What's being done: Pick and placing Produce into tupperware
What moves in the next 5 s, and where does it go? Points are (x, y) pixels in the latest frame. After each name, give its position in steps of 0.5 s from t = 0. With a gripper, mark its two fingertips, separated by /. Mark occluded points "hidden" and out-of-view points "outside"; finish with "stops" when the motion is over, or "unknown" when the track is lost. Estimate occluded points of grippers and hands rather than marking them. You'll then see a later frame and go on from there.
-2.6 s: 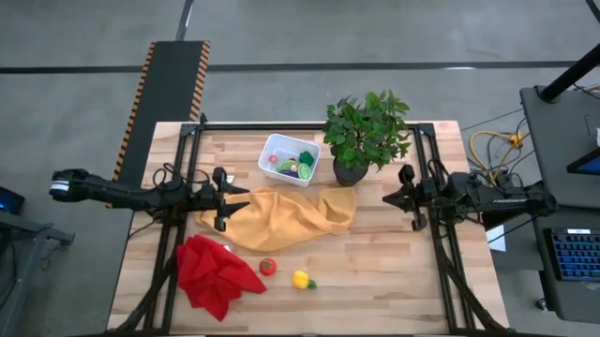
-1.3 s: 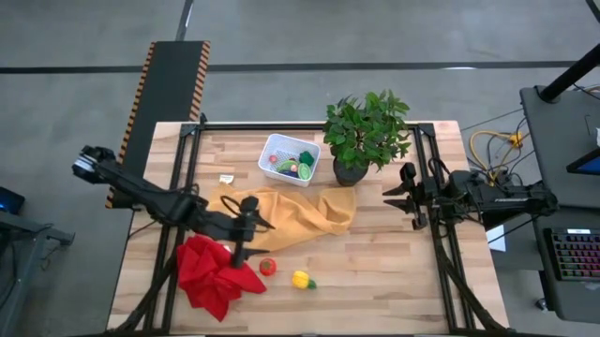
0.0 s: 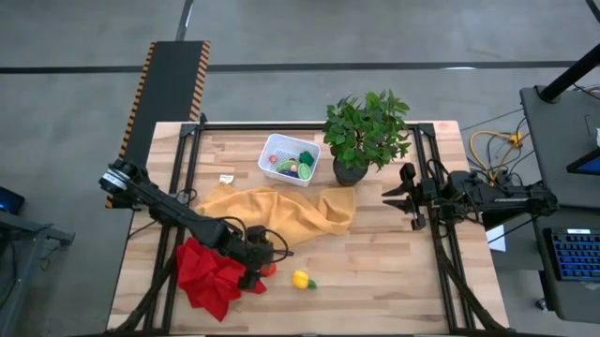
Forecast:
red tomato: (267, 267) (267, 267) (267, 267) (267, 267) hidden hidden hidden (278, 214) (279, 175) (280, 142) (281, 147)
robot's left gripper: (272, 257)/(268, 276) (272, 257)/(269, 276) (274, 260)/(271, 278) (273, 260)/(270, 278) (274, 258)/(271, 276) (275, 261)/(272, 275) (275, 252)/(272, 268) (285, 195)/(285, 210) (280, 140)/(284, 154) (279, 130)/(283, 143) (282, 138)/(286, 151)

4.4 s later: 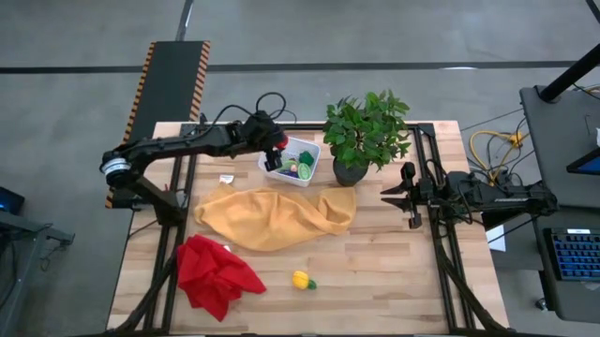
robot's left gripper: (279, 129)/(283, 142) (282, 137)/(286, 150) (280, 138)/(284, 153) (275, 140)/(279, 160) (292, 182)/(290, 206) (306, 243)/(297, 265) (308, 261)/(298, 282) (305, 257)/(300, 279) (302, 264)/(298, 287) (306, 266)/(305, 289) (307, 265)/(306, 288)

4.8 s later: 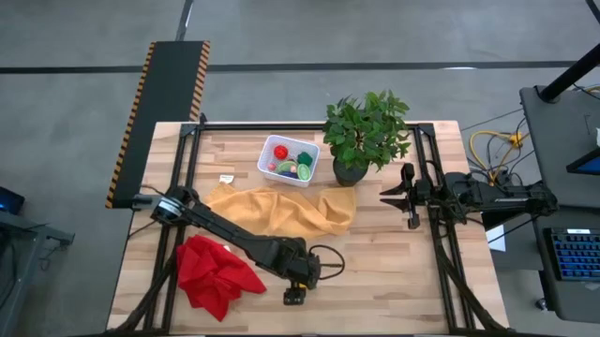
robot's left gripper: (308, 265)/(307, 288) (304, 264)/(304, 287) (302, 263)/(301, 285) (304, 264)/(302, 287) (308, 265)/(300, 286) (309, 266)/(300, 287) (308, 267)/(302, 284) (308, 270)/(303, 281) (308, 253)/(305, 265) (303, 195)/(302, 207) (294, 157)/(296, 168)

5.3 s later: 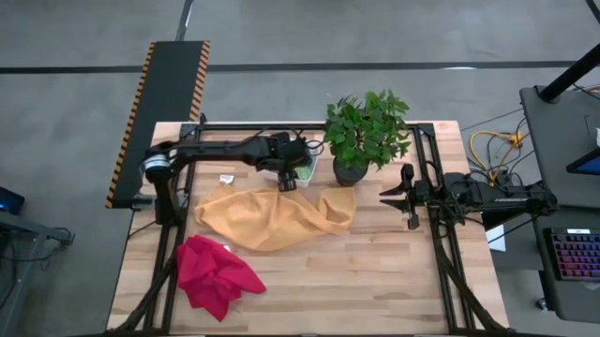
robot's left gripper: (291, 155)/(293, 166) (290, 154)/(293, 166) (292, 151)/(296, 166) (306, 173)/(306, 195) (288, 181)/(289, 201) (237, 168)/(242, 186) (227, 164)/(230, 176) (224, 179)/(225, 179) (231, 189)/(231, 189) (234, 184)/(234, 184) (234, 179)/(234, 179)

